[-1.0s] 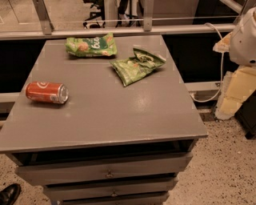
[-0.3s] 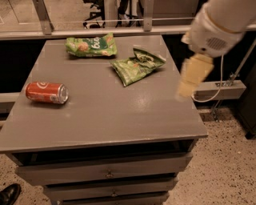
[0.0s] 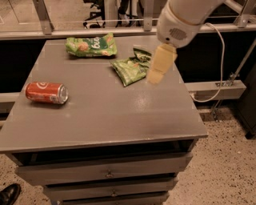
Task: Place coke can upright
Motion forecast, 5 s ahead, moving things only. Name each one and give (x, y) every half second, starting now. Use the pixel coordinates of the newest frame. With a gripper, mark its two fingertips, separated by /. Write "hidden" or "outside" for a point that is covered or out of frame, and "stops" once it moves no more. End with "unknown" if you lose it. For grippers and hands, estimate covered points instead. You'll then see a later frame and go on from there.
red coke can: (47, 93) (47, 93) (47, 93) (47, 93) (47, 93) (47, 93) (47, 93) (47, 92) (46, 90) (40, 80) (30, 68)
robot gripper: (152, 85)/(161, 33) (101, 78)/(114, 31) (68, 78)/(83, 34) (46, 82)/(65, 38) (38, 87)/(61, 45) (29, 98)/(58, 57) (28, 107)/(58, 69) (31, 107)/(55, 75) (33, 99)/(45, 78) (23, 88)/(39, 68) (10, 72)/(26, 59)

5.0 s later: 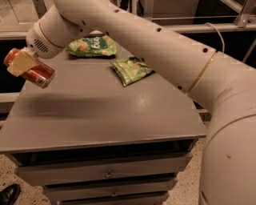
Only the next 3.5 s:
red coke can: (30, 68) (39, 61) (56, 57) (73, 66) (88, 78) (94, 86) (101, 94) (105, 96)
robot gripper: (10, 72)/(26, 59) (21, 61)/(34, 46) (41, 57)/(54, 41) (59, 67)/(72, 49) (75, 80)/(87, 62) (82, 88)/(94, 70) (89, 96)/(102, 78) (97, 103)/(109, 80)

